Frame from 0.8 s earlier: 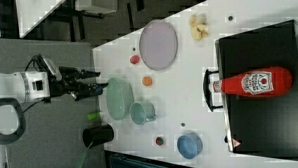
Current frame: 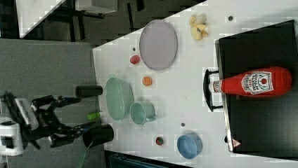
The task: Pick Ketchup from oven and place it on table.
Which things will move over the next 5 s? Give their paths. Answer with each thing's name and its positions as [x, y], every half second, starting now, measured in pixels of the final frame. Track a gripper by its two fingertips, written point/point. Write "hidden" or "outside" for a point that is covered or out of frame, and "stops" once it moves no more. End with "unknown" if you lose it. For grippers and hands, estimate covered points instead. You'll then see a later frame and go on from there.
red ketchup bottle: [254, 83] [254, 83] [254, 83] [254, 83] [254, 83] [245, 82] [231, 80] [213, 79] [169, 80] [124, 81] [132, 84]
black robot gripper: [81, 100]/[95, 124] [139, 86]/[150, 114] [189, 76]/[198, 106] [214, 74]/[222, 103] [240, 73]/[245, 100] [241, 71]/[244, 97] [230, 68]/[232, 94] [214, 67]/[216, 91] [168, 69]/[173, 87] [121, 71]/[129, 84] [128, 76]/[137, 87]

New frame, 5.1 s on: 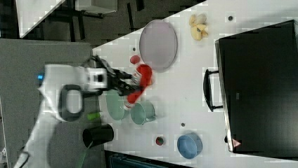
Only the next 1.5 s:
red ketchup bottle: [139, 85] [156, 93] [173, 100] [179, 102]
black robot gripper: [135, 77]/[143, 89] [153, 84]/[160, 96] [172, 91]/[178, 103] [148, 83]/[156, 98]

